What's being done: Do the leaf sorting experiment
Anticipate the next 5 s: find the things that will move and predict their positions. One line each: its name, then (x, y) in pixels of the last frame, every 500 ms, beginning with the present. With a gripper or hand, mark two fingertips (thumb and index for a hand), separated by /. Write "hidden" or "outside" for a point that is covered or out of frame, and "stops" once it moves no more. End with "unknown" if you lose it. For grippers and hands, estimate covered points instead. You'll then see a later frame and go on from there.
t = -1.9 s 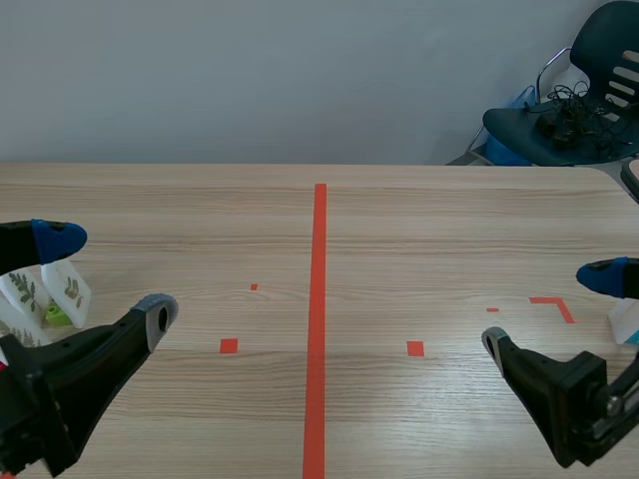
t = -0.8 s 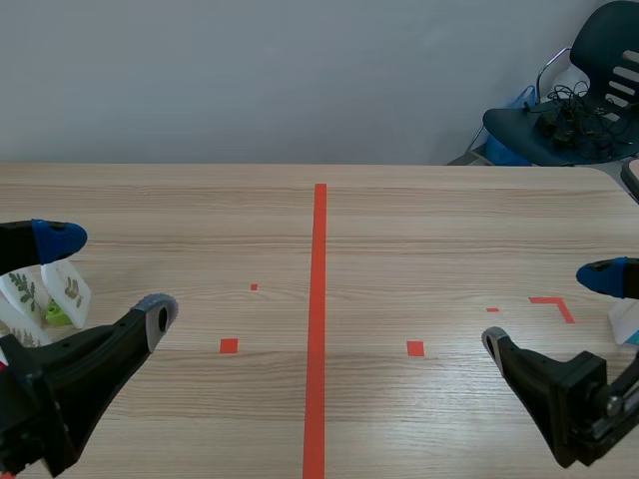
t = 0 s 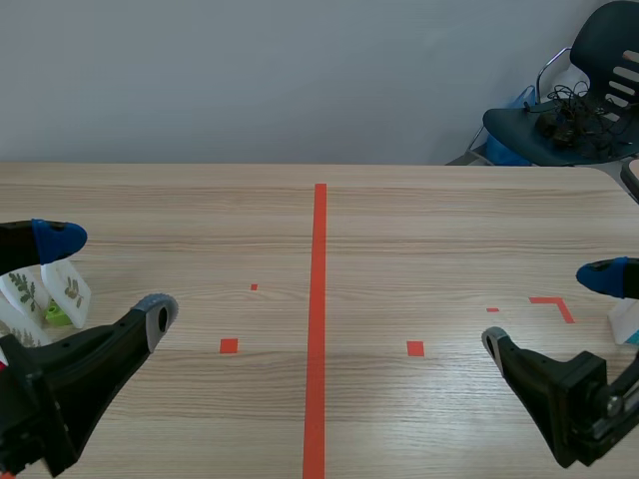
white card with maple leaf: hidden hidden (288, 376) (306, 366) (308, 365) (308, 365) (308, 365) (308, 365) (308, 365) (306, 361) (325, 338)
human hand: outside outside (261, 385)/(323, 379) (285, 395)/(352, 383) (212, 469)/(275, 430) outside outside outside outside outside outside
robot's right gripper: (498, 334)/(583, 279) (498, 334)/(583, 279) (498, 334)/(583, 279) (498, 334)/(583, 280) (498, 334)/(583, 280) (495, 314)/(578, 259) (397, 326)/(460, 263) (309, 388)/(367, 326) (274, 395)/(324, 328) (310, 368)/(317, 359) (305, 322)/(309, 317)

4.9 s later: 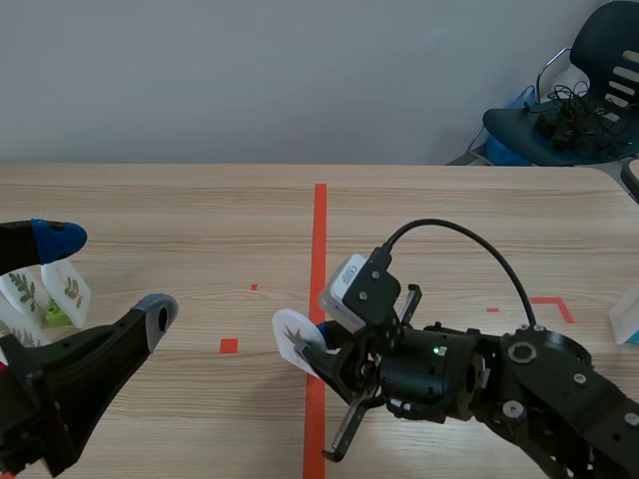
white card with maple leaf: (301, 342) (421, 322) (527, 311) (577, 333) (615, 353) (612, 357) stops
robot's right gripper: (304, 349)/(308, 343) (401, 242)/(406, 239) (534, 319)/(541, 318) (617, 331)/(624, 331) (617, 347)/(624, 348) (621, 327)/(637, 328) (626, 151)/outside (495, 218)/(577, 165) (388, 314)/(461, 249) (389, 302)/(463, 237) (389, 302)/(463, 237)

